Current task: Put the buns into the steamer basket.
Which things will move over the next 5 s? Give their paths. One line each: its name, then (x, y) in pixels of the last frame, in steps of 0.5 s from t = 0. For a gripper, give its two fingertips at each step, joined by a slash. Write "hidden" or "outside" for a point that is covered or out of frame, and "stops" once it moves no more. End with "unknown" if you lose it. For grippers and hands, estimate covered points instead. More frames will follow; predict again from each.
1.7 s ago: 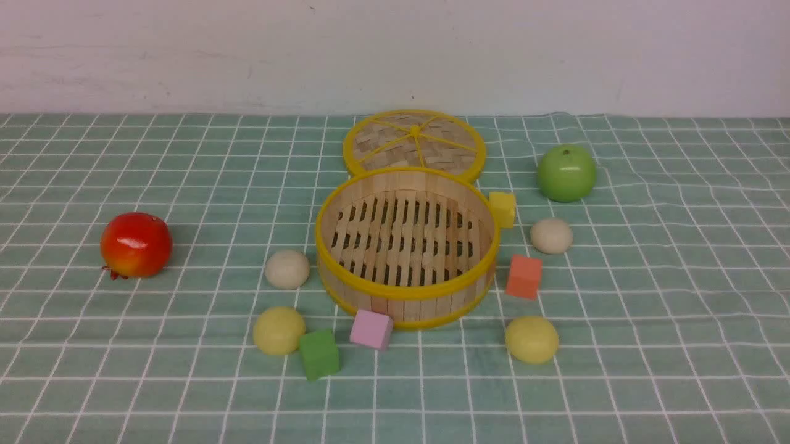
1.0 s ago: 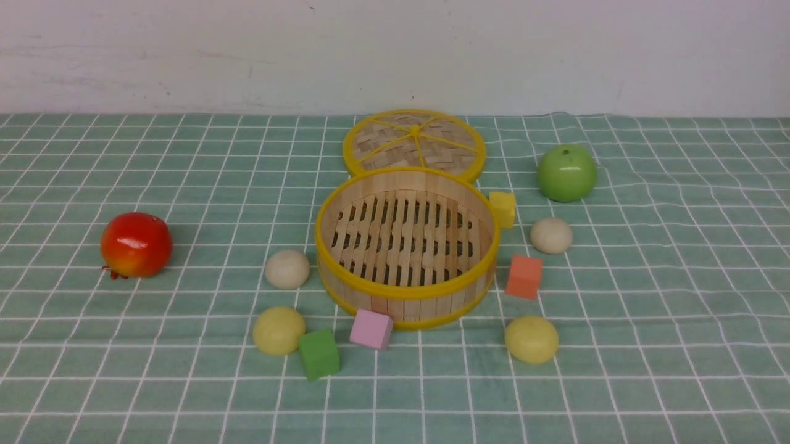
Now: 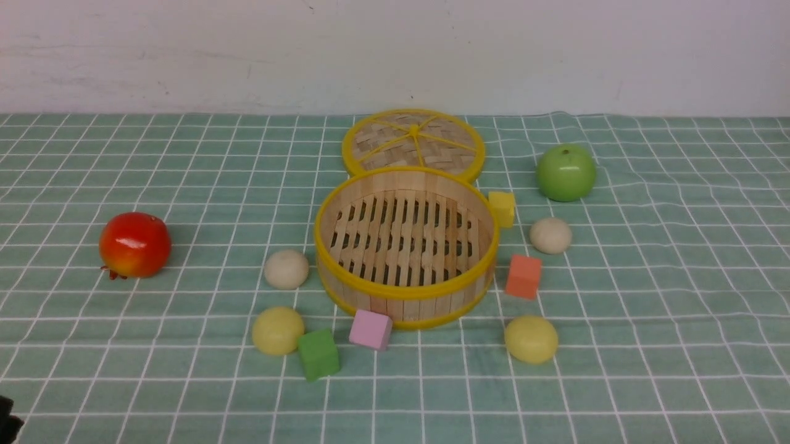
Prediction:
yellow bun: (279, 331) (279, 331) (279, 331) (278, 330) (276, 330) (273, 330) (310, 290) (375, 252) (388, 272) stops
robot's left gripper: outside (70, 408)/(70, 408) (229, 339)/(229, 339) (276, 317)/(286, 317) (276, 307)/(305, 311) (281, 304)/(290, 306) (298, 249)/(298, 249) (386, 223)/(386, 223) (383, 241)/(409, 246) (275, 216)/(294, 214) (280, 239)/(304, 240)

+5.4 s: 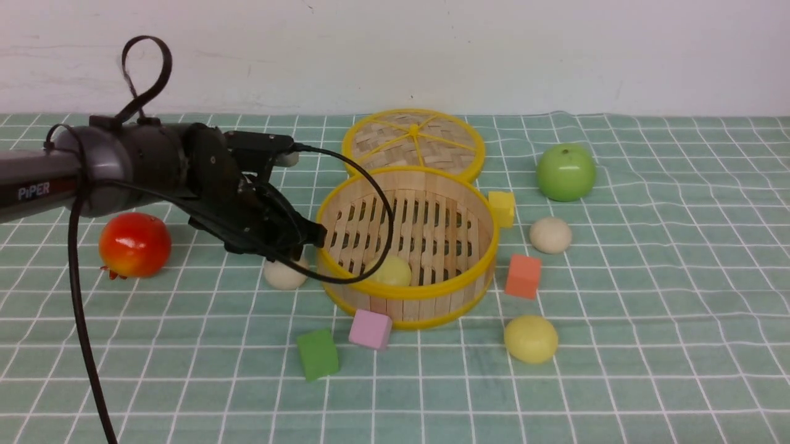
white bun: (285, 270) (283, 272) (315, 249) (367, 229) (367, 245) stops
robot's left gripper: (279, 246)/(302, 247) (283, 255)/(293, 257) (307, 191)/(307, 191) (370, 213)/(371, 213) (348, 174)/(388, 181) (262, 153)/(262, 153) (82, 335)/(82, 335) (67, 343)/(67, 343) stops
robot's right gripper: outside outside outside outside outside outside outside outside outside (683, 403)/(685, 402) (536, 328)/(549, 323)

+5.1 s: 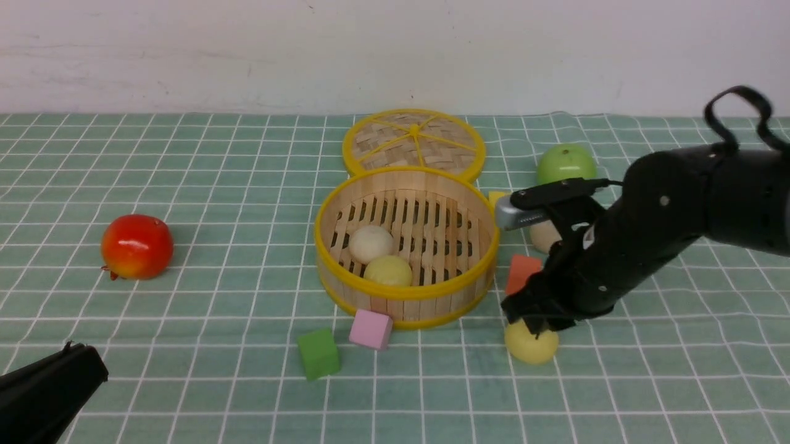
yellow bun: (531, 339) (528, 338) (481, 259) (452, 242) (447, 250) stops
white bun: (551, 236) hidden (551, 236) hidden (551, 236) (551, 236) (551, 236) (551, 236) (553, 237) (530, 209) (454, 184)
robot's right gripper: (526, 324)/(545, 318) (511, 324)/(528, 318) (483, 219)/(484, 218) (440, 229)/(449, 226) (454, 175)/(498, 156) (536, 205)/(571, 200) (527, 221)/(559, 214) (541, 218)/(571, 214) (548, 225)/(562, 224) (558, 206)/(559, 205) (436, 158)/(437, 157)

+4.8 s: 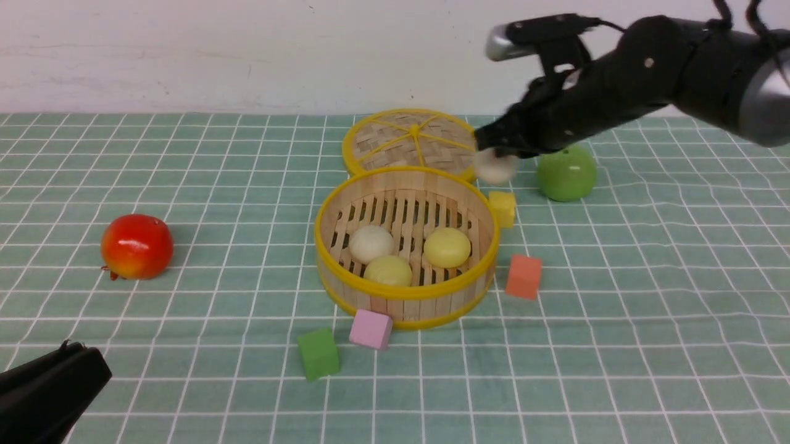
white bun: (495, 165) (413, 206) (409, 216) stops
robot's left gripper: (62, 342)/(73, 345) (62, 342)/(73, 345) (61, 342)/(74, 345) (61, 342)/(75, 345) (60, 341)/(75, 345) (59, 341)/(76, 346) (58, 341)/(77, 346) (57, 341)/(78, 346) (19, 324)/(42, 331) outside outside
robot's right gripper: (499, 145)/(500, 145) (407, 200)/(422, 195) (434, 137)/(474, 123) (722, 237)/(722, 237) outside outside outside stops

